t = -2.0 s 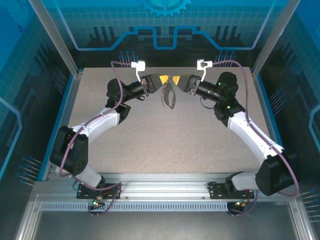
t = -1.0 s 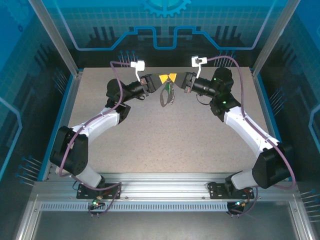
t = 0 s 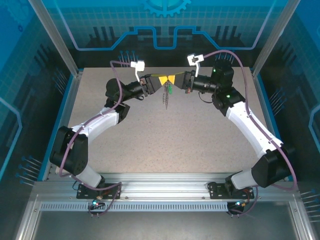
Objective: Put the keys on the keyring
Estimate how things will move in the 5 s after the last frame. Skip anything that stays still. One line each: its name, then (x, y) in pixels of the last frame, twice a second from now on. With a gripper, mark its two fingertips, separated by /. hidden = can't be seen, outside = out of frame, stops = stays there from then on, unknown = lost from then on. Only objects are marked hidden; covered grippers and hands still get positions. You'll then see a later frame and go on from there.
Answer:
metal keyring holder plate: (166, 95) (171, 100) (171, 101) (171, 102) (170, 103) (170, 103) (174, 100) (171, 99) stops
key with green tag: (170, 89) (174, 93) (174, 95) (174, 95) (173, 97) (174, 96) (176, 94) (175, 92) (175, 90) (175, 88) (175, 87)
robot's left gripper: (166, 77)/(166, 78) (164, 77)/(164, 80) (166, 84)/(165, 86) (169, 87)/(168, 89) (170, 88)/(169, 89) (170, 87)/(170, 87) (171, 84)/(171, 84) (171, 82)/(171, 82) (171, 82)/(171, 82) (171, 82)/(171, 82) (169, 80)/(169, 80)
robot's right gripper: (170, 78)/(170, 78) (170, 84)/(171, 84) (171, 86)/(171, 86) (171, 86)/(171, 86) (170, 86)/(170, 86) (170, 86)/(172, 84) (183, 89)/(187, 86) (176, 100)/(182, 97) (174, 92)/(181, 89) (173, 93)/(173, 92) (168, 93)/(168, 93)

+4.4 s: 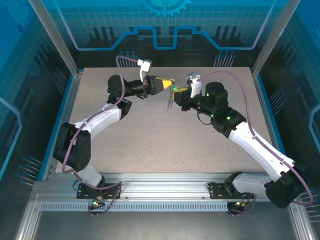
robot's right gripper: (173, 92)/(175, 91) (168, 94)/(168, 94) (169, 93)/(169, 93) (174, 89)/(174, 88) (175, 89)/(175, 89) (178, 88)/(178, 88) (177, 88)/(177, 88) (180, 90)/(180, 89) (175, 92)/(175, 91) (178, 90)/(178, 90) (179, 89)/(180, 88)

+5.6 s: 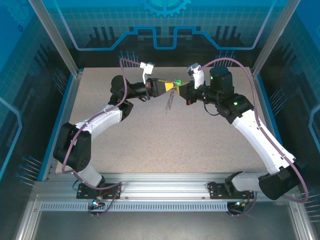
metal keyring holder plate: (170, 101) (170, 101) (174, 100) (174, 100) (173, 94) (164, 90) (162, 97) (167, 100) (171, 103) (171, 106) (171, 109)
key with green tag: (178, 83) (178, 83) (179, 83) (180, 80) (178, 79) (168, 77) (163, 89) (168, 102) (177, 110) (180, 118) (177, 127)
robot's left gripper: (173, 85)/(173, 85) (173, 85)/(173, 85) (173, 85)/(173, 85) (173, 84)/(173, 86) (167, 82)/(167, 85) (159, 82)/(159, 84) (153, 82)/(154, 84) (153, 84)/(154, 85) (153, 84)/(154, 85) (154, 84)/(155, 86) (153, 86)/(156, 89)
robot's right gripper: (178, 88)/(178, 88) (177, 88)/(177, 88) (180, 87)/(180, 87) (180, 85)/(180, 85) (178, 84)/(179, 84) (168, 82)/(169, 82) (162, 93)/(162, 93) (168, 109)/(168, 109) (179, 112)/(179, 112) (180, 120)/(180, 120) (180, 120)/(192, 118)

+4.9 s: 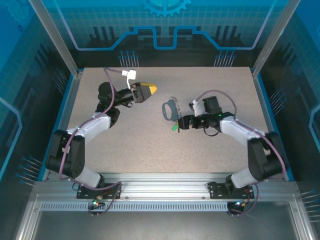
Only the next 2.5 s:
robot's left gripper: (154, 86)/(156, 88) (140, 88)/(149, 91) (109, 99)/(126, 100) (104, 113)/(120, 113) (106, 113)/(122, 113) (106, 111)/(122, 111)
robot's right gripper: (178, 124)/(188, 123) (196, 106)/(211, 106) (213, 108)/(231, 111) (216, 116)/(234, 118) (209, 114)/(226, 113) (208, 113)/(225, 112)

